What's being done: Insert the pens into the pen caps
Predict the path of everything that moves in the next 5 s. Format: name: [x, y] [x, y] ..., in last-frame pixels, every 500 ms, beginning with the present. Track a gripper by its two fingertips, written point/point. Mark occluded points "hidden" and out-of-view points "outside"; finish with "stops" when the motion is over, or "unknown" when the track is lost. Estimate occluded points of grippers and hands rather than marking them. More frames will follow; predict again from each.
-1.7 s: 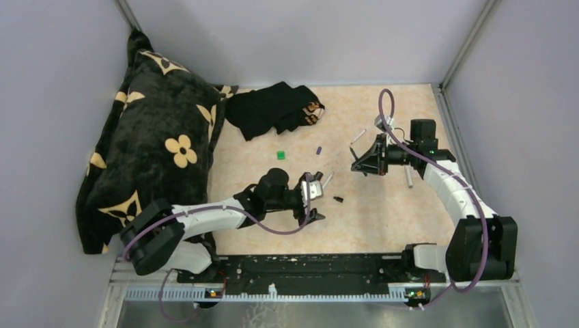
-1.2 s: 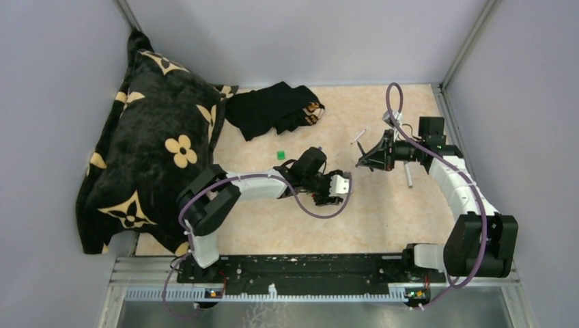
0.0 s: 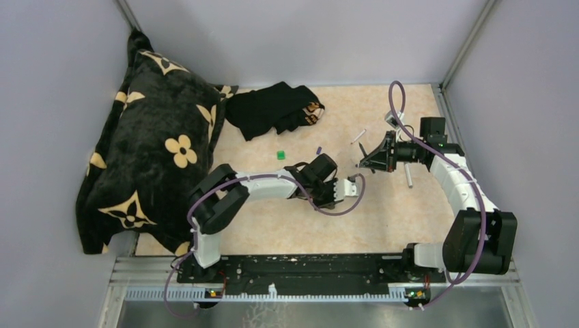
thin black pen: [366, 158] [366, 158] [366, 158] [366, 158] [367, 158] [362, 167] [353, 180] [354, 179] [360, 172] [371, 166] [387, 159]
small black pen cap: hidden hidden hidden hidden hidden [319, 175] [324, 158] hidden hidden hidden hidden
robot's left gripper: [334, 205]/[333, 208] [303, 220]/[305, 222] [297, 218]/[303, 222] [297, 221]/[301, 223] [300, 221]/[300, 221] [320, 181]/[320, 181] [327, 155]/[327, 155] [295, 166]/[295, 166] [282, 186]/[282, 186] [275, 186]/[287, 188] [325, 171]/[334, 182]
robot's right gripper: [360, 163]/[360, 163] [360, 163]/[360, 163] [360, 163]/[360, 163] [360, 163]/[360, 163] [360, 163]/[360, 163] [358, 169]/[358, 168] [344, 191]/[344, 191] [352, 176]/[352, 176] [358, 173]/[358, 172] [360, 172]/[360, 172] [385, 159]/[385, 159]

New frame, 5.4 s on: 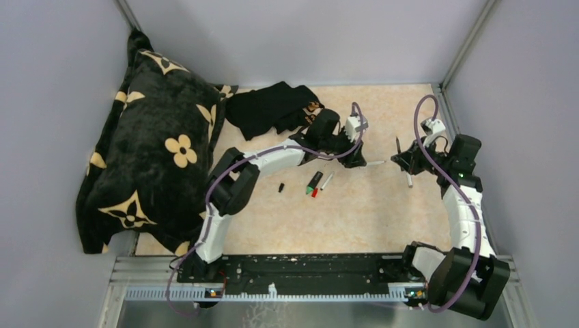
robot's left gripper: [360, 153]/[366, 163] [370, 160]/[375, 166] [369, 159]/[375, 164] [368, 162]/[373, 166] [369, 158]/[375, 164] [373, 157]/[377, 161] [369, 162]/[373, 166] [367, 165]/[371, 169] [369, 166]/[371, 170] [361, 181]/[361, 182] [333, 216]/[333, 218]

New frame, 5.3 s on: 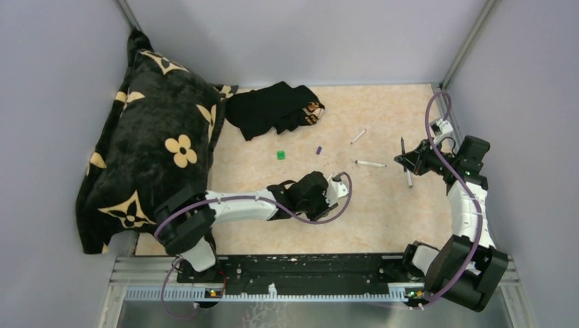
robot's left gripper: [324, 208]/[328, 214] [316, 211]/[320, 216] [318, 222]/[318, 222] [317, 220]/[318, 221] [318, 204]/[319, 205] [317, 201]/[319, 203] [314, 216]/[315, 217] [325, 214]/[325, 215] [340, 202]/[340, 203] [331, 194]/[337, 204] [328, 197]/[331, 207]

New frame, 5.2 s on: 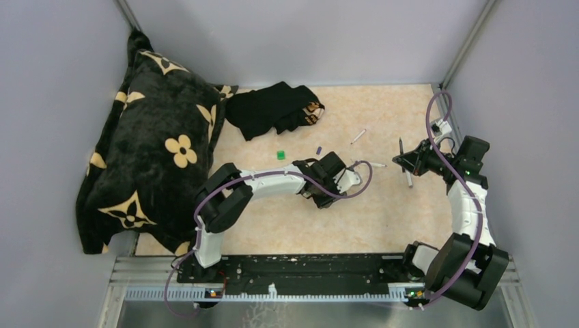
thin black pen: [402, 155] [398, 156] [395, 157] [365, 176] [344, 185] [341, 184] [341, 182] stops
clear pen cap: hidden hidden hidden [310, 176] [318, 152] [325, 149] [327, 151] stops
robot's left gripper: [326, 199]/[329, 206] [329, 203]/[330, 207] [323, 209]/[323, 209] [311, 177]/[311, 177] [318, 153]/[318, 153] [325, 150]/[325, 150] [328, 153]/[328, 153] stops
robot's right gripper: [395, 158]/[395, 158] [395, 158]/[395, 158] [392, 158]/[392, 158] [356, 180]/[356, 180] [337, 192]/[337, 192] [334, 191]/[334, 191] [334, 188]/[334, 188] stops

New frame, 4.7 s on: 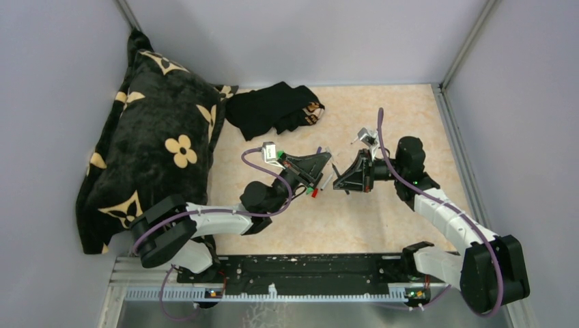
clear pen cap: [328, 152] [329, 153] [331, 154] [333, 155] [335, 159] [335, 163] [335, 164] [335, 164] [336, 165] stops
robot's left gripper: [329, 154]/[329, 154] [329, 154]/[329, 154] [331, 156]/[331, 156] [334, 157]/[334, 157] [336, 162]/[336, 162] [335, 166]/[336, 167] [332, 175]/[339, 179] [322, 160]/[340, 165] [327, 156]/[339, 154] [338, 158]/[338, 158] [342, 167]/[342, 167]

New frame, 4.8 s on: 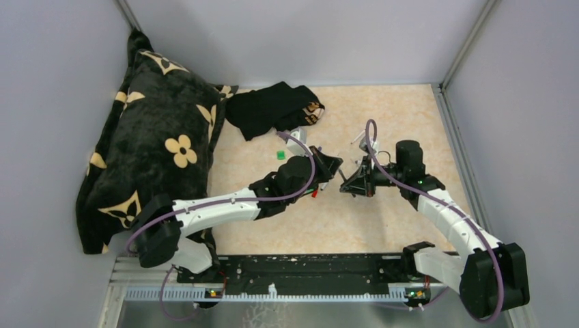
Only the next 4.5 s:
thin black pen: [346, 182] [346, 187] [348, 187] [348, 190] [345, 181] [355, 172] [372, 172] [391, 173] [398, 176] [397, 178]
clear pen cap: [338, 167] [338, 171] [340, 170] [340, 174] [339, 168] [349, 160] hidden hidden hidden [393, 167]
robot's left gripper: [341, 162]/[342, 162] [342, 168]/[343, 168] [346, 168]/[346, 168] [346, 170]/[347, 170] [337, 183]/[346, 186] [316, 183]/[328, 192] [303, 187]/[316, 196] [296, 187]/[310, 195] stops
robot's right gripper: [339, 188]/[339, 187] [339, 193]/[339, 193] [343, 190]/[343, 190] [341, 196]/[341, 196] [339, 185]/[339, 185] [348, 179]/[348, 179] [379, 162]/[379, 162] [392, 177]/[392, 177] [396, 178]/[399, 178] [394, 171]/[399, 171]

